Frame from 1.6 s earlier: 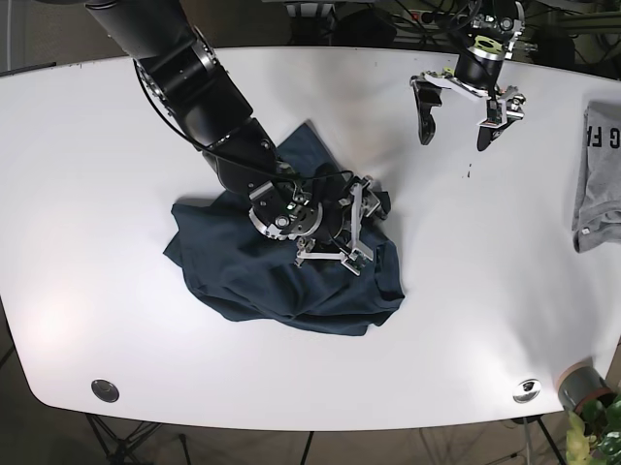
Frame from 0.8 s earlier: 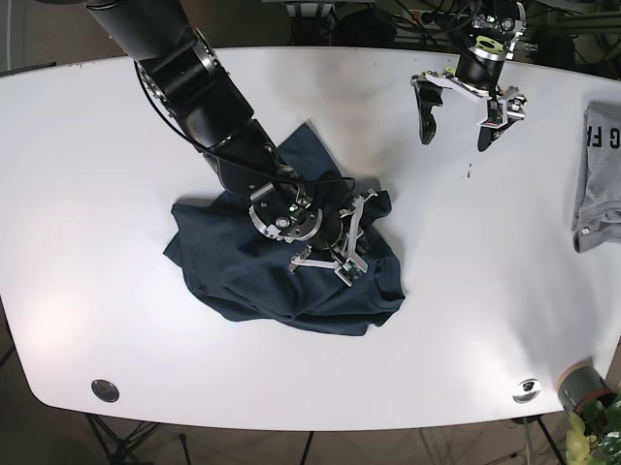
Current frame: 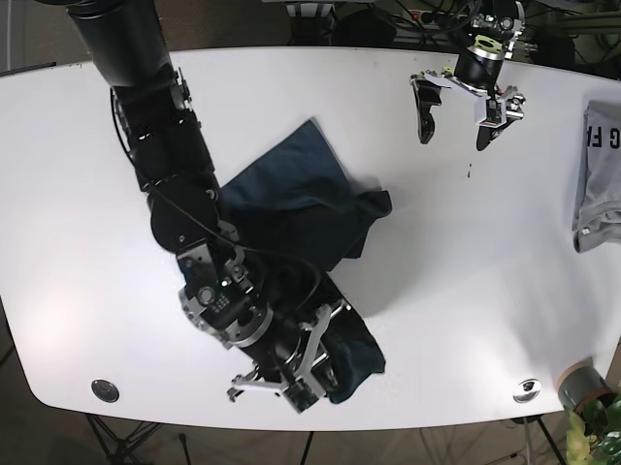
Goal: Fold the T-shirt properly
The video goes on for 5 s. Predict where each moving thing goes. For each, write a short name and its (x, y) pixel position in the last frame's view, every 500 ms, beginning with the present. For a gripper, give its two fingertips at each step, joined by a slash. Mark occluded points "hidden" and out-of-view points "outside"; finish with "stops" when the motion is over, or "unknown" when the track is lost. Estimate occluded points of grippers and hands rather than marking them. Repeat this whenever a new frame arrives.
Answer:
dark blue T-shirt: (289, 256) (284, 261) (279, 267) (279, 275) (279, 283) (279, 292) (274, 306) (315, 331) (364, 366) (356, 367) (317, 310)
grey shirt with black lettering: (604, 176) (604, 176) (604, 176) (567, 215) (520, 263) (474, 311) hidden hidden hidden hidden hidden
robot's left gripper: (480, 137)/(428, 131) (411, 144)/(361, 120) (348, 155)/(305, 120) (322, 163)/(287, 124) (320, 166)/(290, 132) (335, 180)/(334, 179) (398, 222)/(397, 221) (503, 337)/(501, 336) (600, 432)/(598, 432) (596, 395)/(594, 394) (568, 299)/(566, 299)
robot's right gripper: (331, 384)/(326, 387) (280, 449)/(276, 452) (257, 456)/(253, 459) (256, 451)/(251, 453) (240, 448)/(236, 450) (235, 442)/(231, 444) (187, 450)/(183, 450) outside outside (102, 419)/(98, 418) (113, 302)/(110, 301)

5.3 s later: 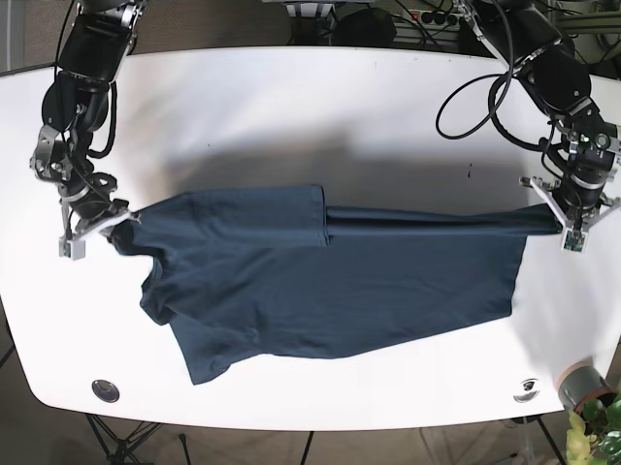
dark blue T-shirt: (320, 269) (325, 237) (326, 227) (326, 227) (326, 227) (326, 227) (326, 227) (326, 227) (324, 224) (312, 209) (312, 229)
robot's left gripper: (568, 231)/(566, 230) (570, 174)/(568, 174) (558, 158)/(557, 158) (559, 158)/(557, 158) (548, 163)/(546, 163) (537, 168)/(536, 167) (531, 170)/(530, 169) (534, 168)/(533, 167) (534, 170)/(533, 169) (535, 173)/(534, 173) (548, 220)/(546, 220)
robot's right gripper: (125, 242)/(123, 241) (143, 181)/(140, 180) (148, 169)/(145, 168) (146, 174)/(131, 166) (192, 153)/(174, 151) (205, 120)/(188, 114) (220, 136)/(204, 128) (223, 148)/(209, 140) (213, 141)/(211, 139) (203, 114)/(201, 113) (191, 134)/(189, 133)

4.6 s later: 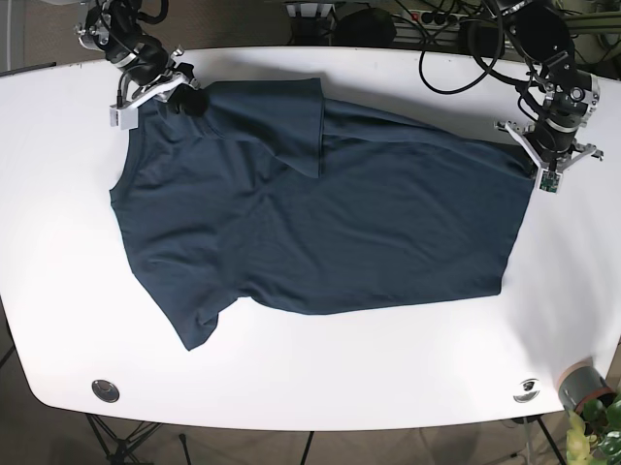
dark blue T-shirt: (309, 205) (313, 235) (318, 265) (326, 303) (339, 363) (343, 420) (330, 409) (318, 338) (328, 294) (339, 263) (341, 239)
robot's left gripper: (537, 178)/(535, 178) (544, 239)/(542, 239) (520, 323)/(518, 322) (520, 368)/(518, 368) (556, 460)/(554, 460) outside outside (547, 324)/(546, 323) (557, 246)/(556, 245) (580, 202)/(578, 201) (570, 156)/(569, 156)
robot's right gripper: (200, 113)/(198, 113) (186, 158)/(184, 157) (153, 252)/(150, 251) (156, 326)/(153, 325) (156, 440)/(152, 439) outside (123, 417)/(120, 417) (143, 283)/(141, 283) (168, 213)/(166, 212) (176, 162)/(174, 162) (182, 114)/(179, 114)

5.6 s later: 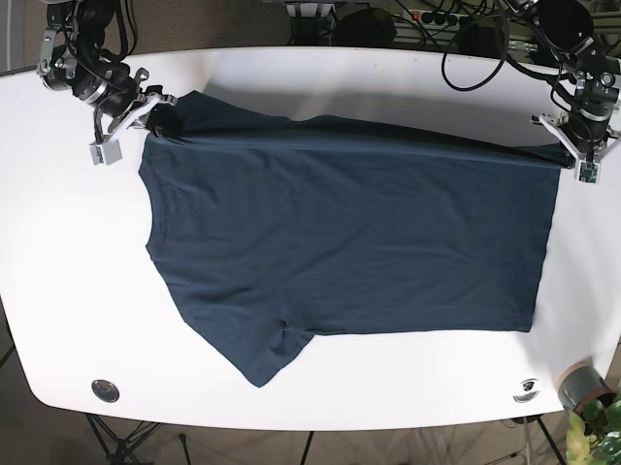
dark blue T-shirt: (340, 231) (340, 238) (340, 243) (340, 244) stops
robot's left gripper: (576, 170)/(574, 170) (573, 210)/(571, 209) (559, 223)/(558, 223) (558, 225)/(533, 217) (557, 223)/(537, 217) (555, 216)/(535, 210) (555, 217)/(535, 211) (555, 216)/(536, 209) (555, 213)/(535, 207) stops
robot's right gripper: (176, 134)/(173, 134) (172, 166)/(170, 165) (180, 188)/(178, 187) (187, 197)/(157, 193) (215, 141)/(192, 135) (238, 145)/(215, 140) (233, 144)/(231, 144) (217, 154)/(215, 154) (197, 194)/(195, 194) (193, 223)/(170, 222) (168, 221)/(140, 221)

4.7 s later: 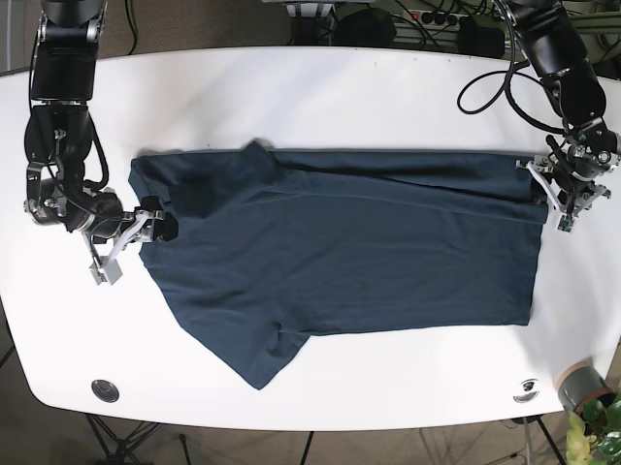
dark blue T-shirt: (336, 247) (336, 247) (336, 247) (336, 247) (336, 247) (336, 247) (336, 247) (336, 247) (336, 247) (336, 248) (340, 230)
robot's left gripper: (554, 210)/(535, 203) (554, 210)/(534, 204) (553, 210)/(534, 203) (554, 209)/(534, 203) (554, 210)/(535, 203) (567, 215)/(547, 210) (572, 217)/(541, 210) (587, 206)/(555, 203) (564, 181)/(534, 179) (549, 181)/(537, 180) (552, 160)/(549, 160)
robot's right gripper: (173, 233)/(145, 233) (180, 209)/(151, 212) (206, 196)/(190, 198) (194, 225)/(185, 224) (185, 238)/(176, 238) (150, 223)/(127, 222) (145, 178)/(108, 178) (161, 171)/(123, 174) (160, 175)/(134, 176) (157, 175)/(136, 176) (151, 161)/(145, 162)

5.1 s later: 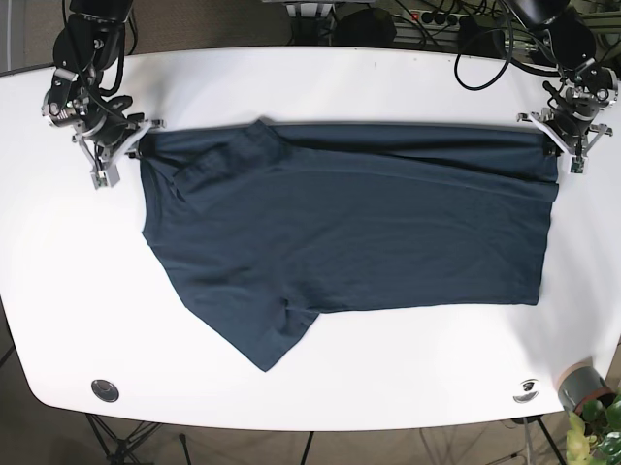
dark blue T-shirt: (342, 224) (340, 171) stops
robot's left gripper: (555, 156)/(552, 155) (561, 115)/(558, 114) (576, 112)/(548, 107) (582, 185)/(553, 178) (551, 244)/(524, 236) (525, 264)/(498, 255) (521, 255)/(493, 247) (523, 251)/(496, 243) (538, 262)/(511, 256) (566, 272)/(537, 275) (564, 255)/(526, 262)
robot's right gripper: (145, 149)/(139, 150) (145, 93)/(139, 93) (160, 90)/(122, 94) (164, 134)/(113, 139) (162, 199)/(115, 197) (167, 242)/(123, 240) (200, 269)/(157, 270) (226, 270)/(186, 272) (238, 257)/(204, 262) (227, 254)/(216, 256) (224, 253)/(222, 254)

